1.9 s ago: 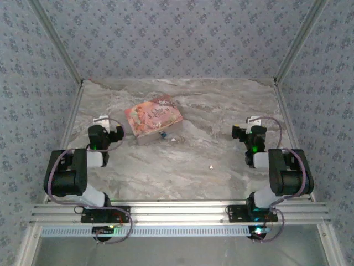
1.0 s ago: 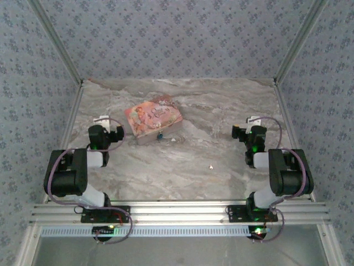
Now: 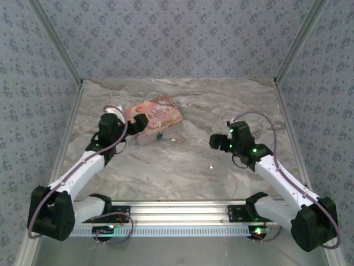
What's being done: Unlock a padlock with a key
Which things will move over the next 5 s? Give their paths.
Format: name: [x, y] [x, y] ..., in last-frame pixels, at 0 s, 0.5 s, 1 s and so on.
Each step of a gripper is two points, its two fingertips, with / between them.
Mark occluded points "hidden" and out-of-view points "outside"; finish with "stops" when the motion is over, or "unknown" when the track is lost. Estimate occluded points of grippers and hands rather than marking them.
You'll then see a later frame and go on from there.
small silver key: [211, 166] hidden hidden hidden hidden hidden [191, 139] [192, 138] [193, 137] stops
robot's left gripper: [130, 120]/[145, 115] [147, 125]/[161, 120] [147, 124]/[162, 120] [147, 124]/[162, 119] [147, 124]/[161, 119] [169, 119]/[176, 122] [187, 129]/[190, 134] [191, 133]/[192, 137] [193, 134]/[194, 137] [194, 134]/[194, 134] [193, 131]/[193, 131]
robot's right gripper: [213, 138]/[229, 139] [210, 163]/[219, 164] [209, 163]/[215, 164] [209, 166]/[213, 166] [210, 164]/[210, 164] [201, 142]/[201, 142] [192, 137]/[192, 137] [191, 139]/[191, 138] [190, 139]/[190, 139] [190, 137]/[190, 137] [193, 140]/[197, 134]

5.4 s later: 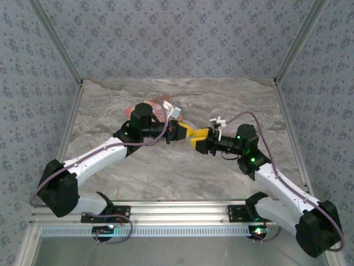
pink illustrated box: [154, 119] [154, 119] [154, 119] [154, 119] [154, 119] [154, 119] [156, 119] [164, 118] [171, 118] [176, 119] [175, 119]
robot's left gripper: [193, 130]/[193, 130] [192, 128]/[192, 128] [191, 127]/[192, 127] [191, 128]/[191, 128] [187, 124]/[191, 130] [166, 113]/[178, 116] [170, 112]/[182, 116] [179, 117]/[190, 122] [185, 122]/[196, 128] [161, 113]/[176, 116] [149, 128]/[161, 129]
robot's right gripper: [190, 139]/[193, 132] [188, 137]/[189, 135] [190, 135]/[190, 135] [193, 134]/[194, 134] [196, 136]/[197, 136] [208, 142]/[208, 142] [217, 146]/[217, 146] [222, 146]/[222, 146] [221, 146]/[222, 146] [206, 140]/[207, 140] [185, 122]/[185, 122]

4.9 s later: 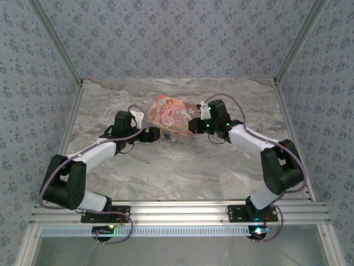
robot's left gripper: [147, 130]/[160, 130] [155, 132]/[164, 133] [162, 136]/[171, 138] [163, 133]/[171, 135] [166, 135]/[172, 137] [168, 134]/[172, 136] [168, 134]/[171, 135] [171, 136]/[174, 137] [173, 140]/[176, 140] stops
robot's right gripper: [187, 123]/[188, 123] [183, 122]/[183, 122] [183, 122]/[183, 122] [183, 122]/[183, 122] [183, 122]/[183, 122] [183, 122]/[183, 122] [183, 122]/[183, 122] [188, 126]/[189, 126] [186, 150]/[186, 149] [180, 150]/[180, 150] [180, 149]/[181, 149]

